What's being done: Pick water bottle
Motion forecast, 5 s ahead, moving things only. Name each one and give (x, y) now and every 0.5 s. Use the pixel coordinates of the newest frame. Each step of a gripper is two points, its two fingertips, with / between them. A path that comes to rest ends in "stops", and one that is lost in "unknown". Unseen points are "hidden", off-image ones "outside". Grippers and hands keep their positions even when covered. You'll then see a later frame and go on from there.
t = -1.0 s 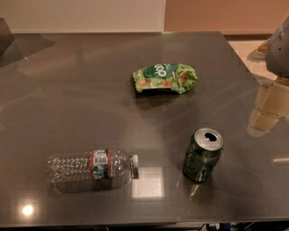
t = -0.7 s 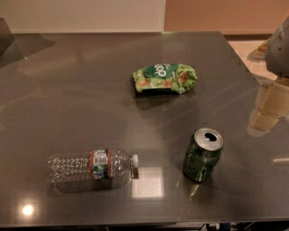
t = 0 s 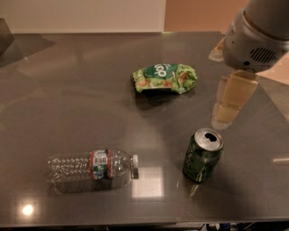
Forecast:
clear plastic water bottle: (90, 166) (90, 166) (90, 166) (90, 166) (90, 166) (90, 166) (90, 166) (90, 158) (87, 144) (81, 126) (75, 107)
robot gripper: (219, 126)/(212, 57) (184, 136)/(176, 68) (154, 158)/(150, 88) (137, 179)/(137, 112) (122, 195)/(124, 131) (114, 196)/(116, 140) (111, 181)/(112, 154) (110, 173)/(112, 147) (110, 158)/(112, 133) (109, 140)/(111, 113) (108, 121)/(111, 93)

